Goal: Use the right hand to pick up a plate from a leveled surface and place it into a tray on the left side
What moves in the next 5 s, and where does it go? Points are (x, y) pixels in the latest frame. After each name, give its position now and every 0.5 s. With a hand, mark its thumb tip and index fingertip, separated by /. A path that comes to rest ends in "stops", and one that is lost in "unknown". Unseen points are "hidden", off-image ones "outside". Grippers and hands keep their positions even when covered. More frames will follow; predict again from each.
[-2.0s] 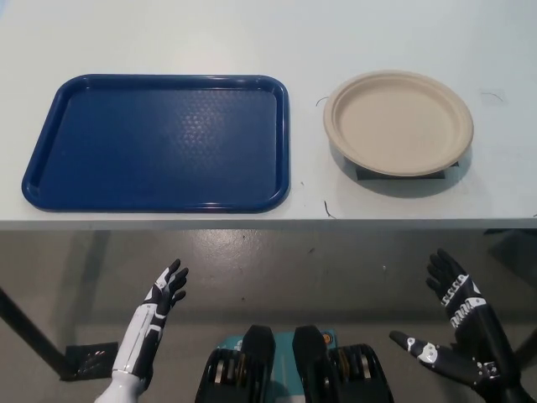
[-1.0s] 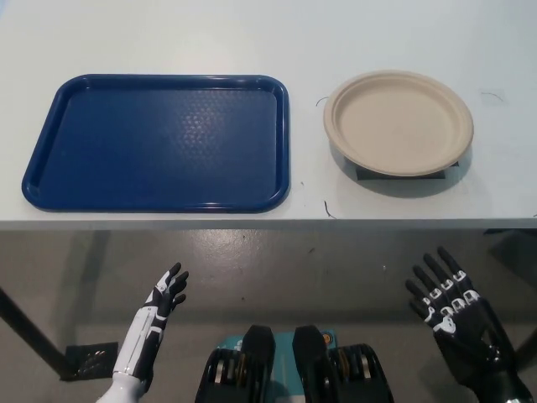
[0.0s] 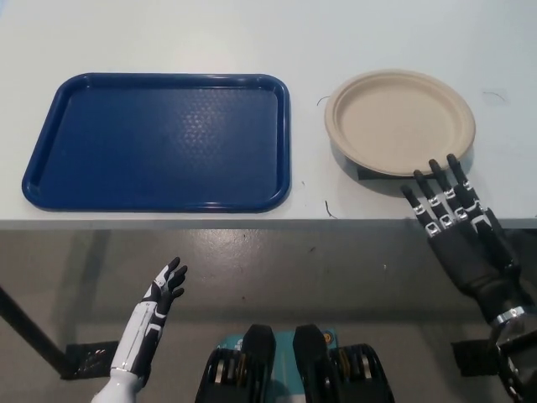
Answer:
beige paper plate: (399, 123) (399, 123) (399, 123) (399, 123) (399, 123) (399, 123) (399, 123) (399, 123) (401, 113) (417, 124) (443, 103)
left robot hand: (178, 259)/(185, 267) (179, 254)/(186, 263) (178, 253)/(186, 262) (178, 253)/(186, 262) (178, 252)/(186, 261) (178, 251)/(186, 260) (178, 250)/(186, 259) (180, 248)/(187, 256) (180, 246)/(187, 254) (179, 242)/(187, 252) (181, 240)/(189, 248)
right robot hand: (457, 187)/(451, 156) (462, 216)/(451, 189) (464, 223)/(449, 196) (452, 200)/(441, 184) (452, 199)/(442, 188) (444, 186)/(434, 180) (436, 181)/(428, 175) (415, 156)/(413, 165) (420, 142)/(422, 154) (439, 157)/(440, 161) (463, 150)/(464, 152)

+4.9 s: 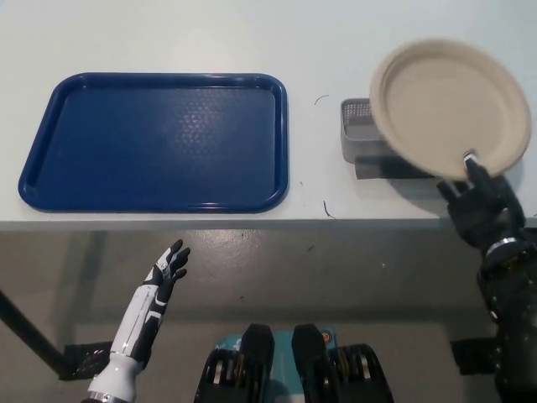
beige paper plate: (450, 109) (418, 79) (285, 110) (232, 106) (227, 98) (225, 75) (249, 103) (274, 148) (274, 153) stops
left robot hand: (180, 240)/(189, 249) (181, 239)/(189, 248) (182, 238)/(190, 247) (182, 238)/(190, 247) (184, 238)/(192, 247) (185, 239)/(193, 248) (185, 241)/(193, 250) (186, 244)/(194, 253) (192, 247)/(199, 256) (196, 250)/(204, 260) (200, 264)/(207, 274)
right robot hand: (468, 155)/(468, 156) (442, 128)/(446, 134) (314, 139)/(320, 137) (251, 130)/(258, 128) (212, 127)/(235, 115) (176, 106)/(213, 80) (231, 155)/(254, 121) (280, 251)/(302, 192) (268, 342)/(257, 221) (290, 392)/(277, 279) (331, 398)/(351, 306)

